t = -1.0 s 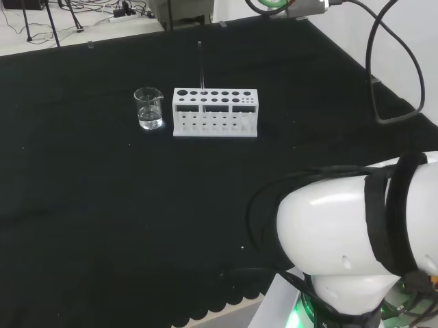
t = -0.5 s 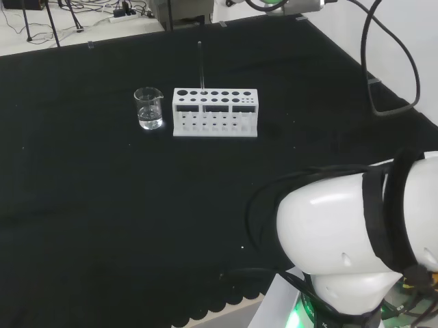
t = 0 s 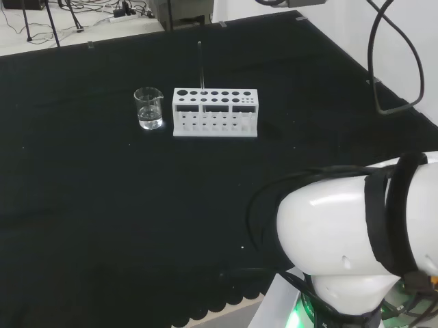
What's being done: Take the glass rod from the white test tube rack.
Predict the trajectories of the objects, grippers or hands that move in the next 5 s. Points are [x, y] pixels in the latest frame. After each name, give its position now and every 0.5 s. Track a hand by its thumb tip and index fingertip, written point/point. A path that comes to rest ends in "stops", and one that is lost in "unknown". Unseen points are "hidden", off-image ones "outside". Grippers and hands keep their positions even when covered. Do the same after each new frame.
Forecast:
five-fingered robot hand: outside outside outside outside outside [194, 20]/[200, 1] [190, 32]/[195, 6] [188, 42]/[193, 15] [188, 49]/[191, 24] [190, 52]/[192, 33] [193, 56]/[193, 42]

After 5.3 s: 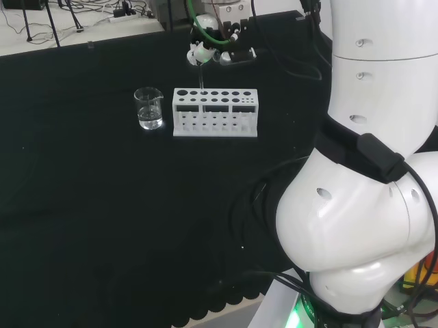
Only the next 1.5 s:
clear glass rod: [201, 83] [201, 82] [200, 73] [199, 62]
five-fingered robot hand: [194, 58]/[194, 48] [195, 58]/[192, 47] [194, 47]/[190, 35] [193, 34]/[189, 20]

